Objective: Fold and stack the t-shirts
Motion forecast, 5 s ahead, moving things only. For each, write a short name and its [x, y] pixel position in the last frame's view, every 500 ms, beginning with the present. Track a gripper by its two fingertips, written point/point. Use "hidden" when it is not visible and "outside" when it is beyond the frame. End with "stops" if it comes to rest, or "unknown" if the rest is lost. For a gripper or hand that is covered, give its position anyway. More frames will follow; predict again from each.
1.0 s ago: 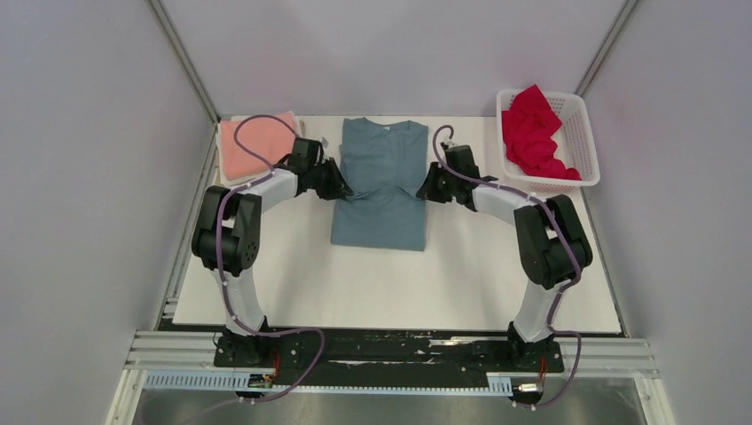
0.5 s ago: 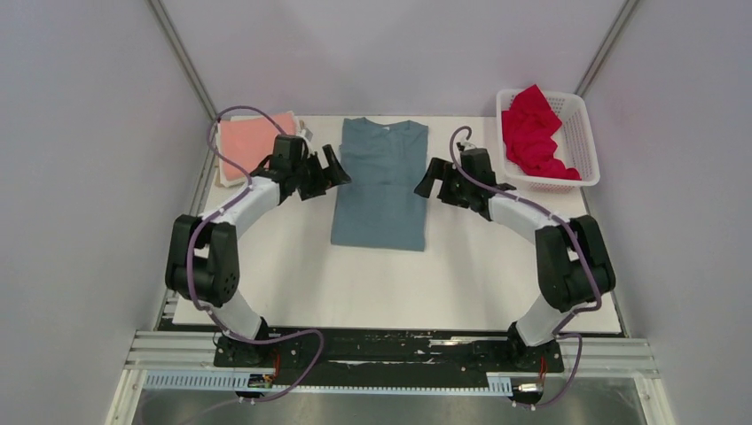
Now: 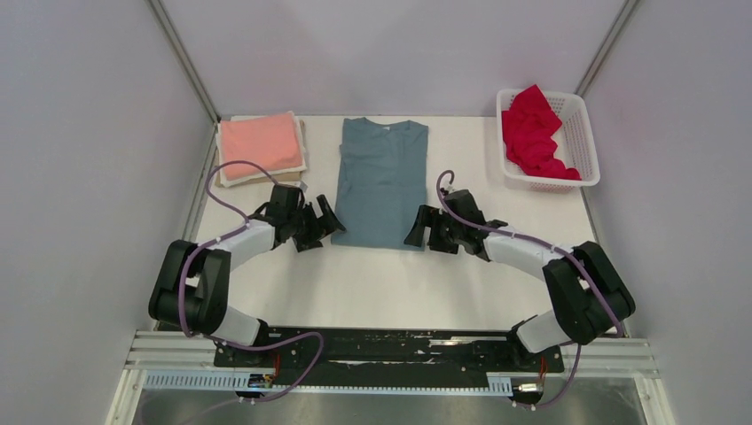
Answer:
blue-gray t-shirt: [381, 183] [381, 183] [382, 190] [381, 223] [384, 227] [384, 225] [384, 219] [382, 214] stops
robot's left gripper: [322, 243]/[345, 230] [337, 242]/[343, 239] [340, 247]/[340, 247] [332, 281]/[332, 281] [326, 248]/[326, 248] [338, 198]/[338, 198] [349, 176]/[349, 176] [343, 173]/[362, 163] [359, 165]/[382, 156] [360, 176]/[382, 165] [348, 177]/[372, 166]
robot's right gripper: [406, 241]/[429, 246] [412, 245]/[422, 248] [416, 251]/[417, 252] [418, 293]/[419, 293] [425, 260]/[426, 260] [432, 222]/[433, 222] [434, 199]/[435, 200] [427, 183]/[444, 196] [399, 186]/[419, 196] [404, 180]/[423, 193] [416, 177]/[438, 188]

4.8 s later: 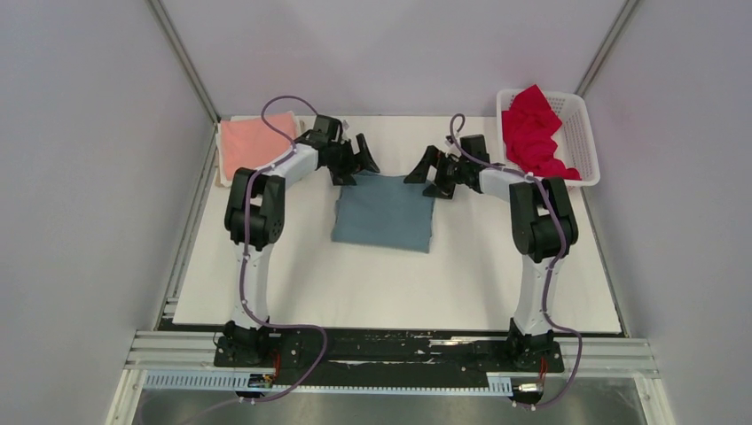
blue-gray t-shirt: [384, 211] [384, 211] [384, 211] [397, 211] [355, 176] [309, 141] [285, 120] [278, 113] [266, 125] [254, 138] [253, 140]
robot's left gripper: [355, 182]/[378, 170] [335, 172]/[363, 163] [335, 200]/[361, 193] [368, 199]/[368, 199] [336, 164]/[336, 164] [296, 115]/[296, 115] [275, 88]/[275, 88] [266, 78]/[266, 78] [221, 106]/[222, 106] [205, 130]/[234, 121] [270, 145]/[302, 136]
robot's right gripper: [407, 180]/[426, 192] [435, 187]/[460, 196] [452, 203]/[480, 212] [458, 206]/[488, 215] [466, 210]/[498, 218] [468, 213]/[501, 222] [470, 215]/[503, 224] [471, 214]/[504, 224] [474, 214]/[507, 224] [476, 213]/[510, 224] [480, 211]/[513, 224]

